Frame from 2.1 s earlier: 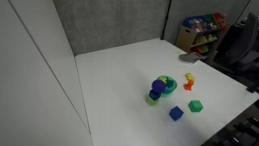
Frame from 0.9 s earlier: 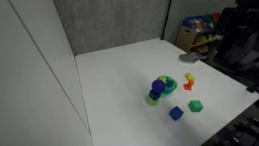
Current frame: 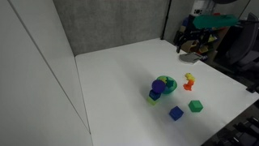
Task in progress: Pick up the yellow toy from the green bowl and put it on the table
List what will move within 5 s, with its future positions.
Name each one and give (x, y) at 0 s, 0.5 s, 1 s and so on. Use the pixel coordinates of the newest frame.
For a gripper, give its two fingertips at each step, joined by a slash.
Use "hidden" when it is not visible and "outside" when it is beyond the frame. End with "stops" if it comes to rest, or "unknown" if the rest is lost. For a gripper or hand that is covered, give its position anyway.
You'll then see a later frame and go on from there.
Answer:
gripper: (196, 51)/(179, 53) (185, 57)/(171, 59) (178, 61)/(166, 64) (172, 69)/(161, 72) (168, 75)/(158, 79) (167, 76)/(158, 80) (165, 77)/(160, 79) (166, 74)/(157, 77) (168, 72)/(158, 75) (170, 76)/(163, 79) (170, 77)/(163, 80)

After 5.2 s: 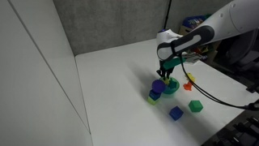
yellow spiky toy: (166, 81) (168, 74) (170, 66) (181, 60) (198, 58) (210, 66) (213, 85) (217, 96) (220, 97) stops
gripper: (168, 78)/(165, 80) (166, 77)/(165, 78) (168, 65)/(166, 66) (182, 58)/(181, 58) (200, 53)/(198, 53) (212, 60)/(211, 61) (213, 63)/(209, 64) (214, 53)/(201, 56) (210, 47)/(196, 50) (212, 34)/(197, 38) (234, 19)/(218, 23)

